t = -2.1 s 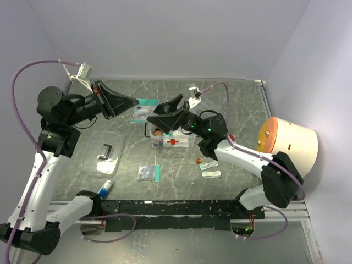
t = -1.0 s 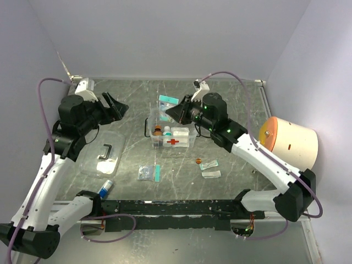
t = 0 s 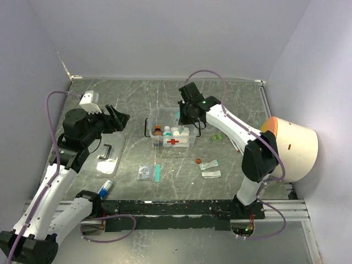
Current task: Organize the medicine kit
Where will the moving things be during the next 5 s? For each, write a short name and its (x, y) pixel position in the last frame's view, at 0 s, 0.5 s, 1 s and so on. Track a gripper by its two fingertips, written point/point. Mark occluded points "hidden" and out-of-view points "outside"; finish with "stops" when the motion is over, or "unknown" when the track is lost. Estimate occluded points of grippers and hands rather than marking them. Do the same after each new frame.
large clear packet with teal header: (183, 121) (181, 128) (181, 130) (182, 131) (183, 132) (184, 132) hidden (184, 132) stops
robot's left gripper: (114, 116)/(128, 115) (113, 117)/(127, 115) (111, 117)/(125, 115) (110, 116)/(125, 115) (110, 117)/(125, 114) (113, 117)/(128, 116) (114, 130)/(127, 126) (123, 160)/(132, 155) (130, 176)/(138, 172) (134, 176)/(140, 173) (139, 172)/(139, 172)
robot's right gripper: (181, 124)/(182, 124) (176, 132)/(177, 132) (177, 134)/(179, 134) (181, 130)/(189, 131) (178, 129)/(187, 129) (178, 124)/(188, 124) (167, 142)/(178, 138) (154, 159)/(163, 153) (159, 166)/(166, 163) (156, 173)/(163, 170) (153, 175)/(159, 173)

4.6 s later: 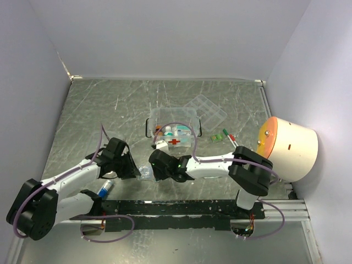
small clear packet with teal header: (148, 173) (150, 169) (151, 164) (154, 166) (156, 168) hidden (163, 152) (167, 126) (182, 122) (182, 130) (183, 133)
robot's left gripper: (136, 176)/(140, 174) (139, 170)/(139, 170) (140, 165)/(140, 165) (145, 167)/(145, 167) (147, 167)/(147, 167) (139, 158)/(149, 151) (124, 141)/(137, 136) (116, 121)/(130, 120) (122, 122)/(137, 123) stops
robot's right gripper: (155, 174)/(161, 172) (153, 174)/(159, 172) (148, 172)/(157, 162) (150, 175)/(155, 163) (150, 170)/(152, 166) (153, 168)/(154, 167) (160, 149)/(161, 148) (165, 121)/(166, 121) (181, 117)/(182, 117) (178, 125)/(179, 125) (177, 129)/(178, 129)

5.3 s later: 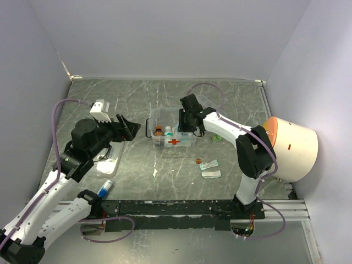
robot's left gripper: (124, 124)/(139, 124) (124, 124)/(139, 124) (124, 123)/(139, 124) (124, 124)/(139, 124) (124, 124)/(139, 124) (124, 123)/(139, 123) (124, 123)/(139, 123) (124, 123)/(139, 123) (123, 123)/(139, 123) (122, 128)/(138, 126) (108, 153)/(125, 145)
robot's right gripper: (179, 130)/(183, 130) (184, 127)/(189, 127) (176, 125)/(185, 124) (175, 121)/(184, 120) (178, 126)/(186, 126) (179, 131)/(188, 130) (179, 132)/(188, 131) (181, 135)/(187, 134) (180, 133)/(187, 132) (180, 121)/(190, 120) (174, 131)/(182, 130)

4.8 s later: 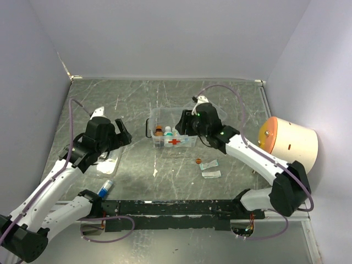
blue and white bandage roll: (105, 189) (105, 189) (105, 189) (109, 189) (112, 188) (112, 188) (112, 188) (114, 189) (134, 177) (138, 176) (138, 173)
robot's left gripper: (113, 142)/(130, 136) (106, 170)/(119, 158) (103, 180)/(116, 166) (115, 174)/(126, 165) (116, 149)/(127, 142) (70, 109)/(87, 99) (56, 104)/(75, 94) (56, 105)/(75, 95) (59, 106)/(78, 97) (60, 106)/(79, 97) (63, 106)/(82, 97)
robot's right gripper: (176, 127)/(185, 126) (175, 128)/(183, 128) (175, 131)/(183, 131) (176, 131)/(183, 131) (161, 139)/(168, 136) (115, 176)/(118, 168) (105, 191)/(105, 184) (110, 192)/(109, 187) (129, 180)/(131, 175) (133, 179)/(134, 169) (138, 180)/(138, 172)

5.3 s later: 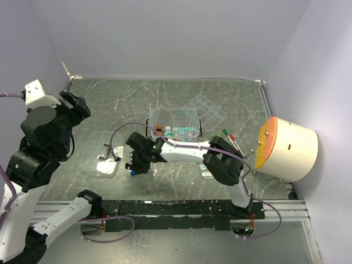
blue and white bandage roll: (137, 170) (150, 125) (175, 115) (176, 115) hidden (179, 124) stops
robot's left gripper: (64, 106)/(83, 97) (78, 110)/(96, 104) (114, 122)/(131, 122) (117, 121)/(134, 122) (118, 121)/(135, 122) (118, 121)/(135, 122) (118, 121)/(134, 122) (118, 121)/(134, 121) (117, 121)/(134, 121) (121, 124)/(137, 123) (105, 148)/(120, 139)
robot's right gripper: (137, 173)/(137, 169) (150, 128)/(152, 124) (174, 118)/(176, 114) (176, 117)/(178, 113) (178, 124)/(181, 119) (179, 120)/(182, 115) (174, 122)/(180, 118) (175, 120)/(184, 118) (177, 112)/(186, 110) (189, 118)/(201, 119) (192, 123)/(204, 124)

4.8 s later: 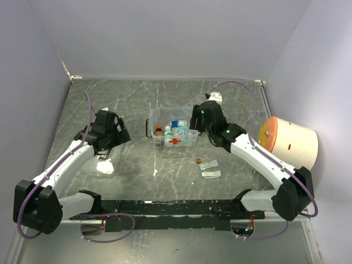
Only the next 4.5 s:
large clear packet with teal header: (184, 133) (183, 133) (179, 131) (172, 129) (166, 128) stops
small clear packet with teal header: (182, 135) (181, 134) (177, 132) (169, 131) (163, 130) stops
blue and white bandage roll: (179, 124) (178, 124) (174, 123) (166, 121) (159, 120) stops
clear first aid box with red cross: (174, 127) (173, 127) (168, 126) (160, 124) (153, 123) stops
clear divider tray: (206, 112) (206, 112) (206, 112) (205, 112) (204, 112) (204, 112) (204, 112) (202, 113) (195, 122) (193, 127)
robot's left gripper: (113, 144)/(129, 137) (110, 147)/(123, 137) (112, 142)/(125, 134) (110, 138)/(124, 131) (104, 129)/(118, 123) stops
robot's right gripper: (191, 120)/(203, 122) (195, 125)/(208, 126) (183, 128)/(191, 128) (168, 123)/(177, 124) (191, 106)/(201, 108) (206, 117)/(211, 118) (202, 120)/(211, 120) (191, 127)/(201, 129) (180, 132)/(189, 135) (179, 135)/(187, 138)

